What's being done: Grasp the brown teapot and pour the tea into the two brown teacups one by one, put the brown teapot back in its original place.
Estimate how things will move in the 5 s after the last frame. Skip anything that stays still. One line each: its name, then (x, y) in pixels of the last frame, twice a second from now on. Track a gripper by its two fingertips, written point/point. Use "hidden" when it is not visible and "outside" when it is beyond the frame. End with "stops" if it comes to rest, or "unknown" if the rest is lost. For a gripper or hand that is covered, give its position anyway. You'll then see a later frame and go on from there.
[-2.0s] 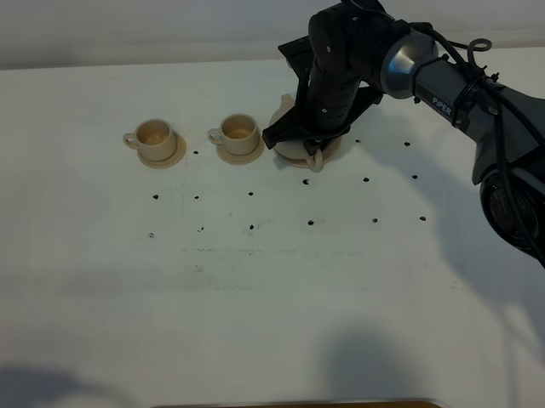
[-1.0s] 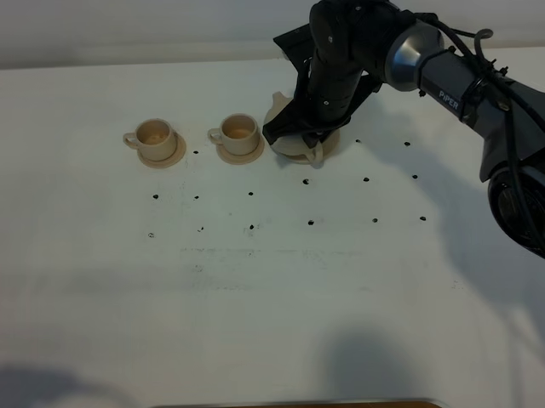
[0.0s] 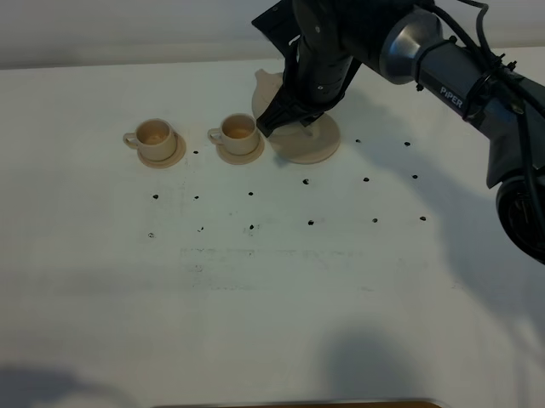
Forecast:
brown teapot: (282, 105) (277, 110) (285, 115) (278, 124) (281, 128) (282, 131) (278, 135) (275, 135) (280, 138) (285, 142) (283, 131)
black robot gripper: (304, 125)/(313, 121) (301, 128)/(309, 123) (309, 130)/(315, 124) (303, 137)/(309, 130) (308, 140)/(313, 132) (309, 142)/(314, 135) (305, 146)/(311, 138) (303, 147)/(308, 139) (309, 148)/(314, 140) (314, 149)/(318, 141) (313, 133)/(315, 125)

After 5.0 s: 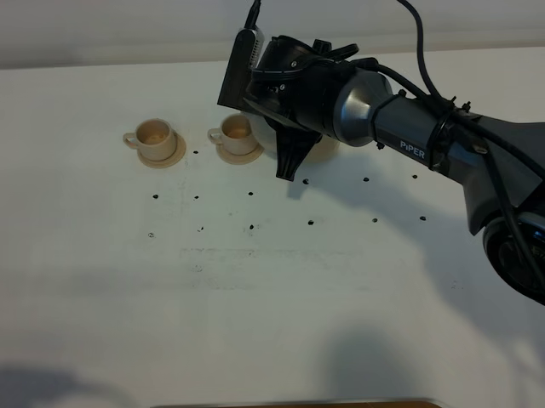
brown teapot: (283, 130) (284, 122) (280, 123) (280, 120) (280, 116) (280, 113) stops
black robot gripper: (313, 132)/(315, 123) (314, 120)/(316, 111) (310, 121)/(311, 113) (310, 118)/(310, 109) (309, 114)/(309, 105) (309, 111)/(308, 102) (310, 111)/(308, 102) (311, 111)/(308, 103) (310, 110)/(308, 102) (310, 108)/(306, 100) (309, 106)/(306, 98)

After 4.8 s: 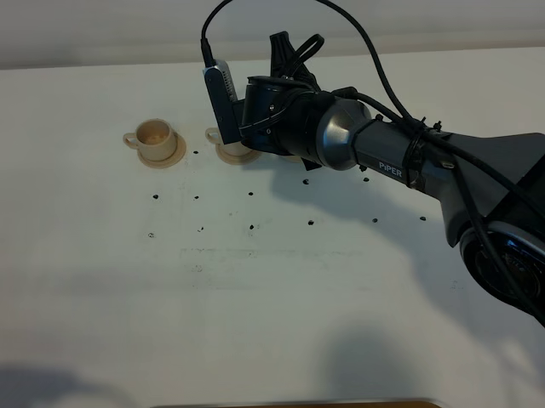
brown teapot: (281, 111) (281, 110) (281, 108) (280, 105) (277, 101) (275, 97) (273, 93) (272, 89) stops
black robot gripper: (309, 106)/(306, 99) (309, 105)/(306, 97) (309, 103)/(306, 95) (308, 100)/(305, 92) (305, 98)/(301, 90) (303, 94)/(299, 87) (301, 90)/(297, 83) (300, 87)/(296, 79) (300, 85)/(295, 77) stops

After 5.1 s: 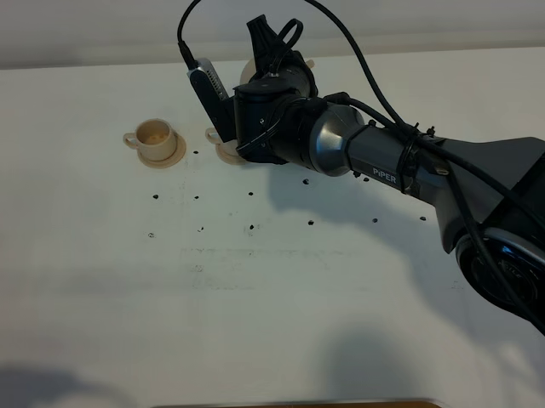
brown teapot: (271, 86) (272, 86) (272, 86) (272, 87) (268, 87) (274, 87) (248, 61) (198, 47) (173, 46) (159, 55) (156, 72)
black robot gripper: (299, 82)/(295, 74) (299, 81)/(295, 73) (299, 81)/(294, 73) (299, 82)/(294, 74) (298, 86)/(295, 78) (304, 91)/(303, 82) (277, 64)/(280, 55) (233, 53)/(237, 45) (211, 55)/(214, 46) (198, 63)/(199, 54) (193, 76)/(192, 67)

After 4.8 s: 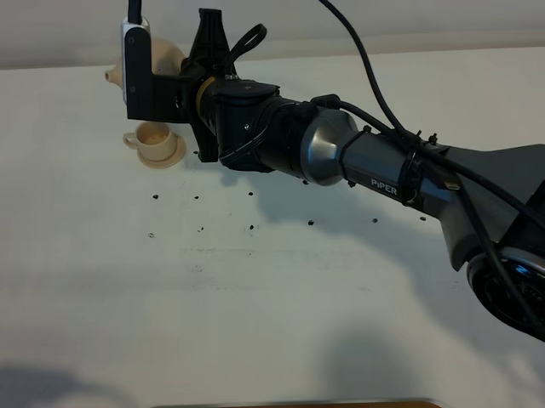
brown teapot: (154, 70) (159, 76) (180, 83) (176, 81) (173, 77) (178, 76) (177, 78) (174, 90) (177, 96) (180, 86) (183, 78)
black robot gripper: (192, 75)/(192, 65) (195, 79)/(194, 70) (213, 82)/(210, 73) (209, 78)/(206, 70) (207, 74)/(203, 66) (210, 73)/(206, 65) (208, 74)/(204, 66) (204, 84)/(200, 76) (205, 89)/(200, 82) (208, 80)/(202, 72) (210, 73)/(205, 66)

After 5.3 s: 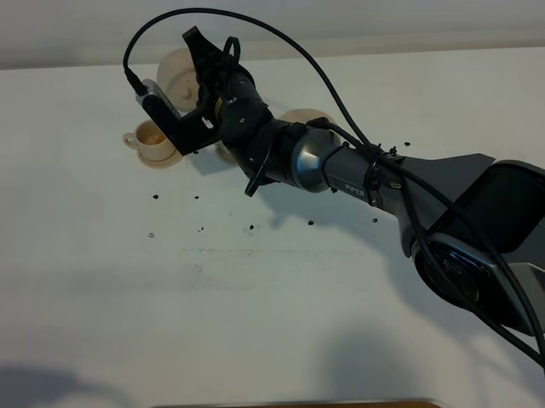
brown teapot: (186, 80) (186, 83) (181, 87) (183, 88) (181, 89) (178, 92) (178, 94) (177, 93) (173, 92) stops
black robot gripper: (212, 74)/(207, 67) (211, 77)/(205, 70) (205, 82)/(199, 75) (205, 82)/(199, 76) (203, 83)/(197, 77) (199, 86)/(193, 80) (198, 88)/(192, 81) (197, 87)/(191, 80) (193, 86)/(187, 80) stops

